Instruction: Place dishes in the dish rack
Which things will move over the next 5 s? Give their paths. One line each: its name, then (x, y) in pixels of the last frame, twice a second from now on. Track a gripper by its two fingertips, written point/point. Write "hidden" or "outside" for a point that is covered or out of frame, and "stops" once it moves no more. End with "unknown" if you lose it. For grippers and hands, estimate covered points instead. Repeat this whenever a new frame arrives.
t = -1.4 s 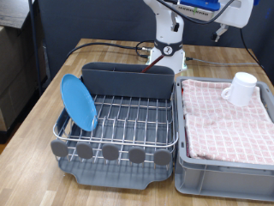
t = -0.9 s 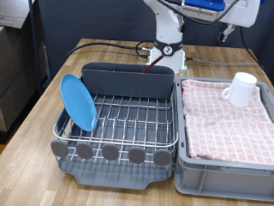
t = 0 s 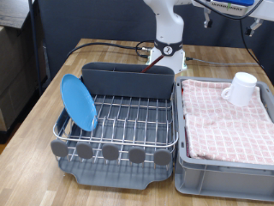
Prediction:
gripper: (209, 28)/(242, 35) (214, 29)/(248, 35) (229, 28)/(263, 33) (238, 30)/(272, 34) (238, 33)/(272, 37) (236, 38)/(270, 42) (231, 40)/(263, 43) (220, 36)/(250, 41) (219, 35)/(247, 42) (229, 42)/(253, 52) (231, 49)/(249, 62)

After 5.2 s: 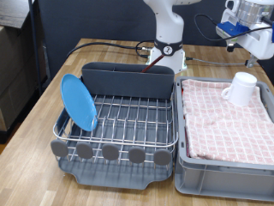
white mug: (241, 89) (241, 89) (241, 89) (241, 89) (241, 89) (241, 89) (241, 89) (241, 88) (242, 85) (242, 82) (238, 80)
gripper: (230, 52)/(246, 65) (228, 53)/(242, 67) (221, 61)/(231, 74) (216, 63)/(224, 76) (218, 69)/(224, 82) (220, 75)/(225, 88) (222, 82)/(227, 95) (226, 86)/(228, 93) (228, 88)/(229, 89) (229, 85)/(229, 86) (228, 74)/(229, 75)

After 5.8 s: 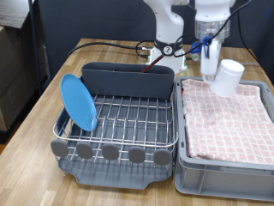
white mug: (226, 78) (208, 79) (207, 88) (196, 89) (185, 89) (181, 92) (177, 95) (174, 99) (169, 103) (167, 115) (168, 127)
gripper: (212, 77)/(212, 78) (194, 77)/(193, 78) (190, 87)/(190, 88) (187, 93)/(187, 94) (169, 89)/(170, 90) (168, 101)/(170, 102) (167, 106)/(169, 107) (162, 105)/(165, 106) (159, 109)/(162, 110) (160, 122)/(164, 123) (163, 135)/(167, 136)

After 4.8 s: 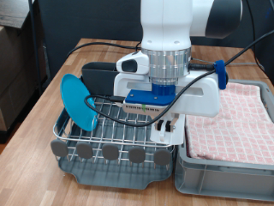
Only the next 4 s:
white mug: (168, 123) (169, 133) (166, 141) (165, 147) (165, 153) (162, 166) stops
gripper: (162, 131)/(166, 131) (165, 141)/(168, 141) (160, 148)/(163, 148) (158, 154)/(161, 154) (159, 156)/(162, 156) (150, 153)/(174, 157) (149, 143)/(184, 149) (148, 117)/(185, 124) (151, 108)/(189, 115)

